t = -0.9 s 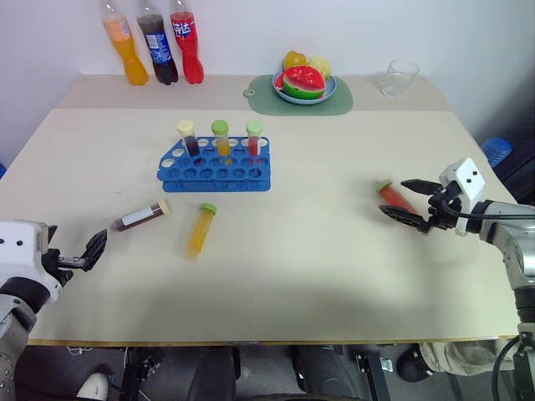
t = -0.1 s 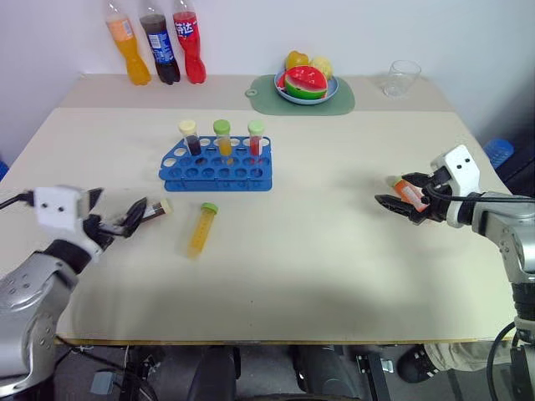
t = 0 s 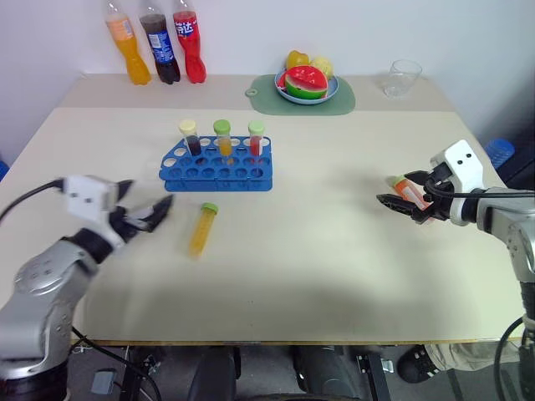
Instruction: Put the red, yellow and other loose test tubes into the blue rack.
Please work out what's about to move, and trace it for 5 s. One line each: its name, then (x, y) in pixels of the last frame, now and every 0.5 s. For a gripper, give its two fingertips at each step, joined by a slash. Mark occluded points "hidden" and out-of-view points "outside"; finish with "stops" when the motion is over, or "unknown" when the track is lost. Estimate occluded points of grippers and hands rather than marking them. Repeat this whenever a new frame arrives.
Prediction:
red test tube with green cap: (412, 199) (412, 197) (415, 197) (344, 177) (273, 157) (244, 150) (243, 156) (242, 161) (243, 163) (245, 163) (250, 162)
yellow test tube with green cap: (201, 230) (198, 231) (198, 231) (195, 232) (193, 233) (191, 233) (190, 234) (189, 234) (190, 233) (188, 234) (178, 235)
dark brown test tube with cream cap: (143, 216) (138, 217) (138, 217) (135, 218) (132, 219) (130, 220) (129, 221) (128, 221) (129, 221) (130, 221) hidden
left gripper: (134, 180)/(174, 195) (273, 229)/(294, 271) (273, 236)/(296, 278) (227, 223)/(255, 256) (181, 211)/(214, 234) (162, 203)/(197, 223) (158, 197)/(193, 215) (153, 191)/(190, 207) (162, 188)/(189, 204) (187, 206)/(202, 218) (181, 213)/(195, 222)
right gripper: (376, 196)/(404, 175) (385, 192)/(406, 176) (400, 191)/(410, 180) (333, 168)/(346, 160) (266, 144)/(282, 139) (234, 134)/(253, 127) (231, 127)/(257, 116) (228, 120)/(261, 105) (253, 173)/(275, 144) (278, 228)/(286, 188) (280, 237)/(287, 195)

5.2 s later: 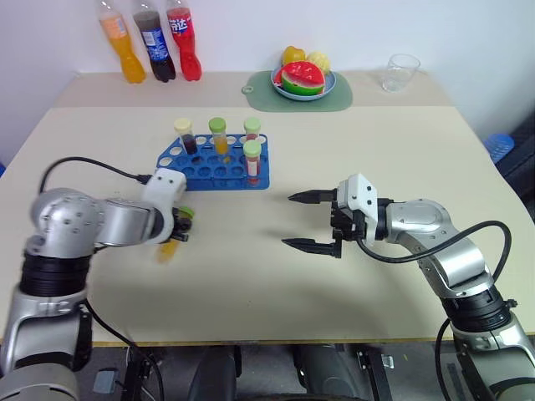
red test tube with green cap: (252, 162) (262, 161) (262, 161) (262, 161) (261, 161) (259, 161) (254, 161) (255, 160) (257, 160) (261, 160) (263, 160)
yellow test tube with green cap: (174, 235) (176, 124) (219, 135) (229, 144) (228, 147) (225, 161) (220, 161) (221, 160) (223, 160) (227, 160) (229, 160)
dark brown test tube with cream cap: hidden (148, 211) (148, 211) (146, 211) (146, 212) (144, 213) (140, 214) (139, 207) (139, 169) (188, 127) (189, 149)
left gripper: (179, 216)/(191, 224) (165, 107)/(191, 107) (208, 116)/(228, 118) (220, 128)/(240, 128) (205, 118)/(230, 118) (147, 88)/(188, 95) (146, 178)/(166, 200) (135, 203)/(142, 220) (138, 169)/(147, 178) (179, 127)/(199, 127) (179, 146)/(200, 147)
right gripper: (281, 241)/(288, 198) (273, 237)/(283, 197) (268, 232)/(280, 193) (273, 224)/(287, 186) (273, 223)/(288, 186) (273, 222)/(287, 185) (273, 224)/(285, 185) (276, 227)/(288, 189) (280, 226)/(293, 189) (273, 224)/(286, 185) (276, 222)/(289, 185)

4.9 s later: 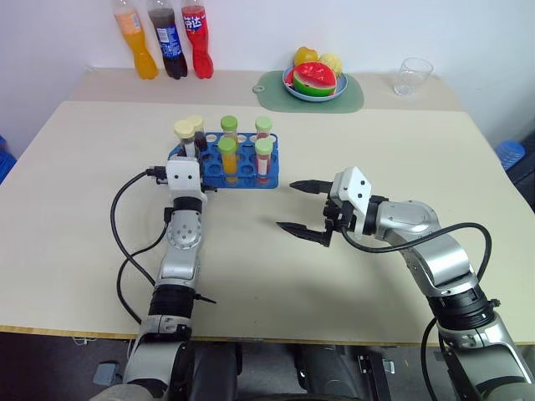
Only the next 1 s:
dark brown test tube with cream cap: (189, 148) (191, 154) (193, 160)
left gripper: (180, 145)/(199, 146) (174, 151)/(205, 151) (163, 152)/(206, 154)

